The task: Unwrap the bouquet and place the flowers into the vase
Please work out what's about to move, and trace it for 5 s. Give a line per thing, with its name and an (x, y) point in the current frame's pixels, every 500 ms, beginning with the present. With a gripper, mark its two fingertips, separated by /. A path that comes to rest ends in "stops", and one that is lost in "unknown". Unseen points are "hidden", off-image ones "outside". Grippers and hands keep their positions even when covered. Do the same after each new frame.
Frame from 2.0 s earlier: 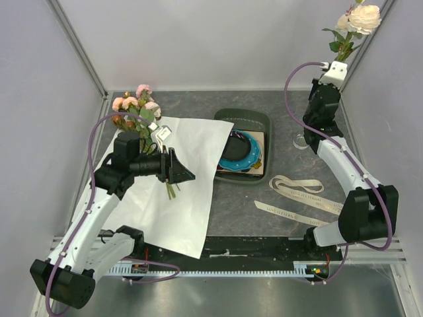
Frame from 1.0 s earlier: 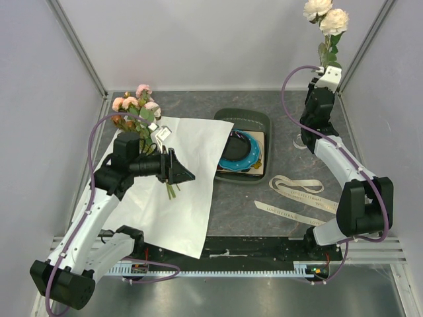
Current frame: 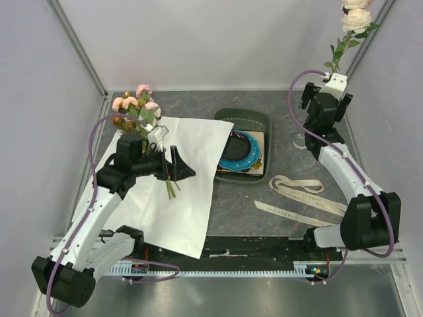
rust brown rose stem: (142, 147) (142, 147) (142, 147) (143, 146) (143, 133) (190, 103) (226, 114) (228, 118) (238, 113) (336, 52) (339, 55)
robot's left gripper: (180, 170)/(194, 172) (145, 162)/(155, 147) (146, 152)/(149, 142) (149, 153)/(150, 150) (142, 135)/(142, 135) (202, 120)/(202, 120) (227, 139)/(227, 139) (229, 144)/(229, 144) (229, 142)/(231, 144) (215, 132)/(220, 135) (212, 130)/(217, 132)
robot's right gripper: (313, 95)/(338, 103) (300, 115)/(325, 123) (288, 125)/(313, 130) (284, 126)/(310, 130) (273, 126)/(298, 128) (233, 124)/(250, 124) (227, 122)/(234, 120) (223, 131)/(227, 130) (233, 124)/(233, 124) (330, 61)/(330, 61) (340, 60)/(340, 60)

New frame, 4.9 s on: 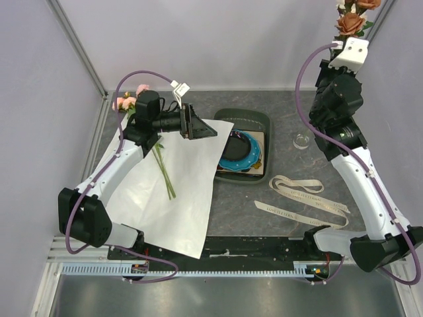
rust brown rose stem: (339, 55) (338, 55) (338, 55) (337, 60) (334, 67) (330, 76) (327, 83) (329, 86) stops
robot's left gripper: (212, 130)/(217, 133) (210, 128)/(214, 130) (209, 127)/(214, 129) (209, 127)/(214, 129) (209, 127)/(214, 129) (209, 127)/(214, 129) (209, 127)/(214, 129) (209, 127)/(214, 129) (207, 126)/(212, 128) (154, 121)/(165, 112) (149, 135)/(152, 132)
robot's right gripper: (339, 60)/(339, 60) (339, 55)/(339, 55) (337, 54)/(337, 54) (336, 63)/(336, 63) (332, 75)/(332, 75) (328, 86)/(328, 86) (322, 93)/(324, 93) (316, 95)/(328, 99) (314, 102)/(339, 112) (309, 131)/(334, 140) (250, 160)/(273, 157)

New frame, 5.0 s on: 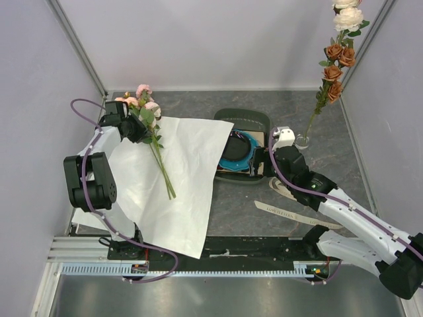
large pink rose stem with bud: (155, 140) (155, 140) (156, 140) (155, 129) (153, 116) (175, 114) (204, 115) (233, 116) (275, 85) (280, 57) (290, 51)
robot's left gripper: (149, 136)/(152, 133) (154, 147)/(157, 144) (157, 150)/(160, 147) (158, 150)/(159, 149) (157, 135)/(157, 135) (200, 123)/(200, 123) (223, 141)/(223, 141) (226, 144)/(227, 145) (221, 139)/(226, 144) stops
robot's right gripper: (249, 161)/(271, 158) (247, 160)/(269, 157) (244, 161)/(266, 158) (243, 161)/(265, 158) (242, 162)/(263, 159) (225, 140)/(247, 136) (217, 131)/(231, 127) (226, 130)/(226, 130) (295, 85)/(295, 85) (288, 54)/(288, 54) (304, 45)/(304, 45)

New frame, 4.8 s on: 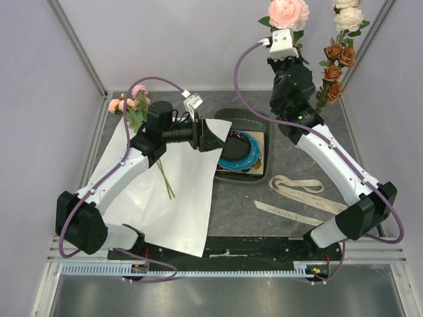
rust brown rose stem: (330, 86) (330, 86) (330, 86) (330, 86) (331, 87) (334, 89) (335, 89) (338, 89) stops
large pink rose stem with bud: (289, 52) (293, 50) (295, 53) (303, 58) (311, 65) (315, 72) (316, 79) (319, 84) (321, 85) stops
robot's left gripper: (220, 139)/(226, 144) (219, 139)/(225, 144) (217, 138)/(223, 142) (217, 139)/(223, 143) (218, 138)/(224, 142) (219, 138)/(225, 142) (219, 138)/(225, 142) (218, 139)/(225, 142) (216, 139)/(223, 141) (192, 130)/(202, 127) (145, 143)/(152, 136)
robot's right gripper: (298, 49)/(298, 49) (301, 44)/(301, 44) (301, 45)/(301, 45) (307, 61)/(307, 61) (314, 72)/(315, 72) (317, 81)/(319, 81) (316, 89)/(319, 89) (310, 95)/(324, 96) (303, 102)/(328, 106) (301, 111)/(328, 116) (240, 140)/(265, 133)

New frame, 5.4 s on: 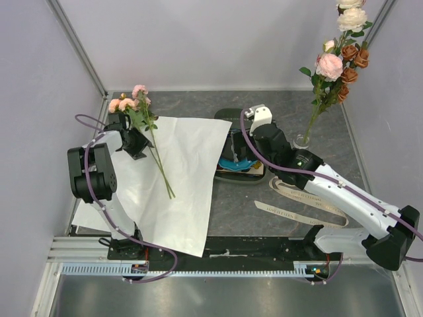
peach flower stem: (140, 135) (139, 134) (165, 111) (205, 90) (226, 96) (251, 83) (316, 53) (345, 39) (342, 43) (340, 47) (339, 52)
robot's left gripper: (146, 155)/(153, 147) (155, 149)/(155, 149) (152, 118)/(152, 118) (212, 144)/(212, 144) (216, 153)/(216, 153) (218, 149)/(219, 155) (213, 145)/(218, 153) stops
robot's right gripper: (233, 147)/(257, 140) (235, 147)/(259, 141) (234, 139)/(258, 137) (216, 126)/(232, 118) (212, 130)/(221, 126) (225, 122)/(225, 122) (325, 75)/(325, 75) (336, 51)/(336, 51) (344, 46)/(344, 46) (343, 46)/(343, 46) (338, 53)/(338, 53)

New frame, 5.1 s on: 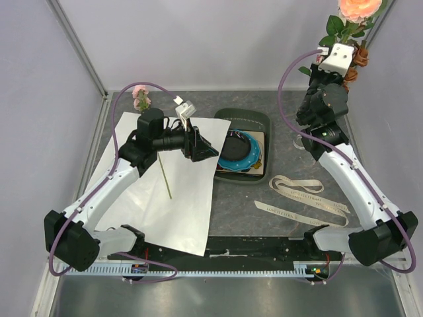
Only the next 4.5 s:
peach flower stem: (339, 54) (340, 59) (340, 63) (340, 67) (341, 73) (343, 80) (342, 83) (340, 84) stops
robot's left gripper: (211, 144)/(218, 152) (211, 144)/(219, 152) (212, 145)/(219, 152) (212, 145)/(219, 153) (212, 145)/(219, 153) (212, 145)/(219, 153) (210, 143)/(219, 152) (151, 138)/(165, 131) (154, 153)/(161, 149) (155, 153)/(157, 152)
robot's right gripper: (337, 59)/(337, 59) (339, 77)/(339, 77) (336, 84)/(336, 84) (329, 91)/(329, 91) (327, 93)/(327, 93) (318, 98)/(330, 102) (310, 103)/(336, 112) (284, 134)/(307, 139) (240, 159)/(262, 156) (241, 156)/(263, 153)

